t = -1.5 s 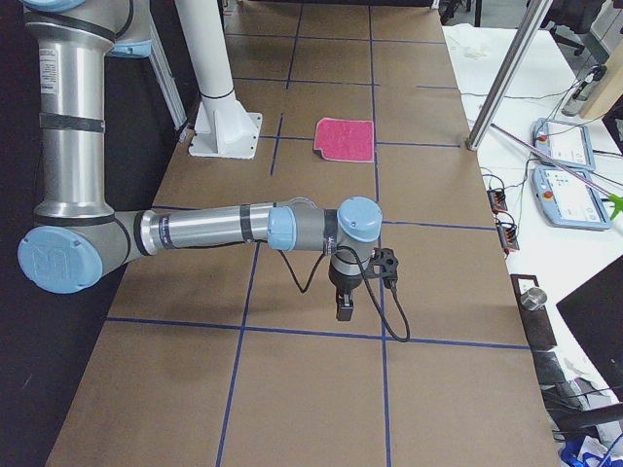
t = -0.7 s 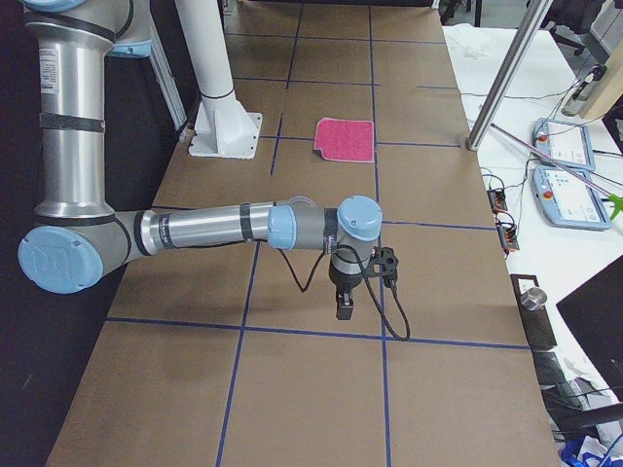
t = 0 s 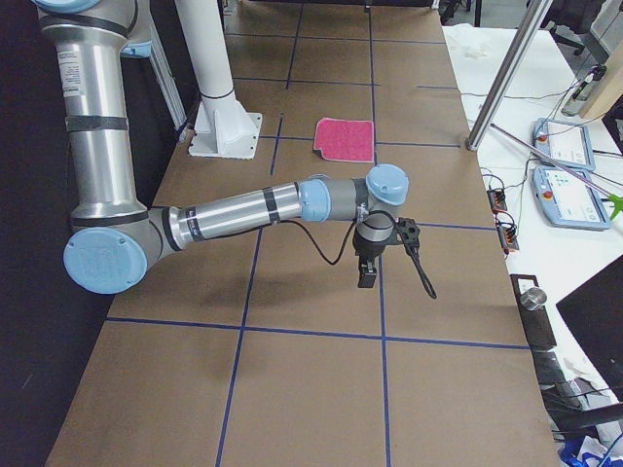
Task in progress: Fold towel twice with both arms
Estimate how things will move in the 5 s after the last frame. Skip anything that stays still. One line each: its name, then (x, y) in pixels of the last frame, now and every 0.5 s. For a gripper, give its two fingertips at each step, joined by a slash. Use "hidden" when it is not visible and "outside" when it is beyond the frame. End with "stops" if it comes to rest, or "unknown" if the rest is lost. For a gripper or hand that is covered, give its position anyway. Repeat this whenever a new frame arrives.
robot's left gripper: (363, 5)/(364, 14) (368, 36)/(370, 46) (361, 61)/(366, 72) (349, 80)/(357, 91) (331, 99)/(342, 111) (323, 105)/(335, 117) (318, 108)/(330, 120) (314, 112)/(325, 124) (315, 115)/(326, 127) (316, 116)/(325, 127) (318, 120)/(323, 126)
robot's right gripper: (359, 256)/(361, 285) (373, 212)/(372, 236) (360, 169)/(354, 189) (336, 140)/(326, 156) (324, 136)/(312, 150) (326, 138)/(314, 151) (334, 139)/(322, 153) stops

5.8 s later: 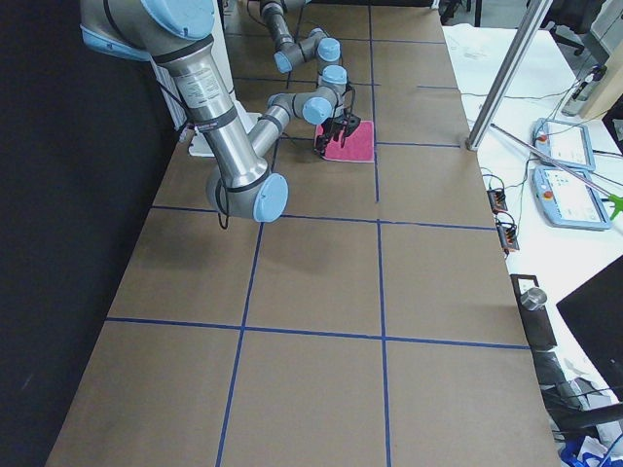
robot's left gripper: (320, 122)/(321, 123) (321, 123)/(321, 123) (323, 122)/(323, 122) (323, 122)/(323, 122) (323, 122)/(323, 122) (323, 122)/(323, 122) (323, 122)/(323, 122) (326, 117)/(326, 117) (320, 108)/(320, 108) (313, 109)/(313, 109) (310, 110)/(310, 110)
robot's right gripper: (334, 142)/(322, 155) (334, 143)/(321, 156) (330, 145)/(316, 157) (328, 143)/(315, 155) (327, 144)/(314, 155) (323, 148)/(316, 154) (319, 150)/(318, 150) (316, 146)/(316, 146) (313, 143)/(313, 143) (306, 140)/(306, 140) (301, 140)/(301, 140)

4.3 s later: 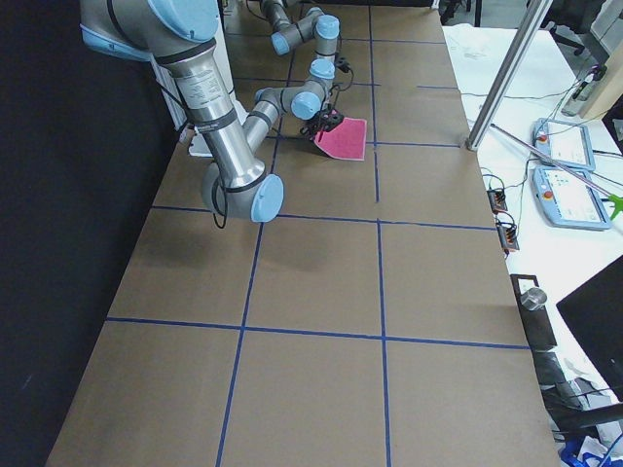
robot's left gripper: (317, 107)/(317, 107) (311, 110)/(311, 110) (309, 109)/(309, 109) (309, 109)/(309, 109) (311, 110)/(312, 110) (319, 112)/(319, 112) (323, 114)/(323, 114) (330, 118)/(330, 118) (335, 118)/(336, 119) (340, 118)/(340, 118) (344, 118)/(344, 118)
robot's right gripper: (310, 141)/(310, 141) (302, 140)/(302, 140) (300, 141)/(300, 141) (304, 144)/(304, 144) (311, 148)/(311, 149) (317, 148)/(317, 148) (325, 147)/(325, 147) (332, 149)/(332, 149) (336, 150)/(336, 150) (339, 151)/(338, 151) (344, 152)/(343, 152)

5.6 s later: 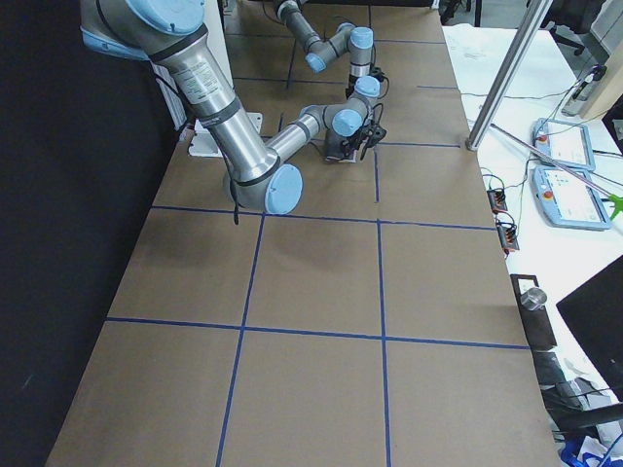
robot's left gripper: (351, 116)/(356, 120) (364, 101)/(374, 110) (369, 90)/(375, 99) (364, 85)/(368, 93) (356, 90)/(359, 99) (342, 101)/(345, 111) (334, 107)/(338, 117) (331, 114)/(334, 123) (330, 114)/(333, 123) (331, 119)/(332, 123) (331, 120)/(332, 122)
robot's right gripper: (355, 150)/(347, 156) (377, 147)/(363, 161) (395, 151)/(381, 167) (400, 173)/(389, 192) (399, 212)/(392, 235) (380, 266)/(376, 295) (355, 304)/(355, 337) (350, 313)/(350, 348) stops

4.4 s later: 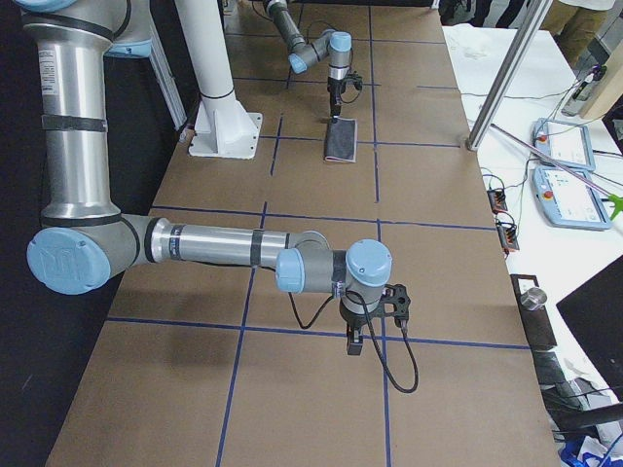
robot's left gripper: (330, 118)/(332, 123) (331, 120)/(332, 123) (331, 121)/(331, 121) (332, 121)/(332, 121) (337, 125)/(337, 125) (336, 142)/(336, 142) (332, 149)/(332, 149) (331, 151)/(330, 152) (337, 141)/(330, 150) (349, 103)/(343, 114) (360, 51)/(356, 61)
robot's right gripper: (351, 313)/(351, 347) (351, 311)/(351, 345) (351, 309)/(351, 343) (351, 308)/(351, 343) (351, 309)/(351, 343) (350, 309)/(350, 344) (349, 310)/(348, 345) (349, 311)/(347, 345) (350, 309)/(349, 344) (354, 304)/(354, 338) (361, 284)/(362, 317)

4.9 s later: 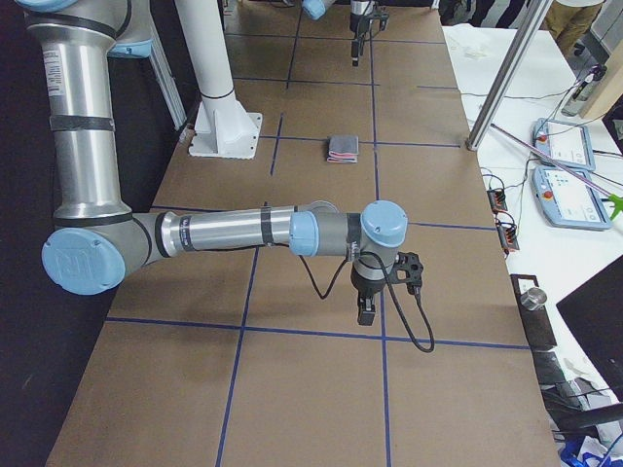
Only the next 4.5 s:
robot's left gripper: (359, 57)/(355, 67) (370, 12)/(366, 22) outside/(369, 6) outside/(365, 2) outside outside stops

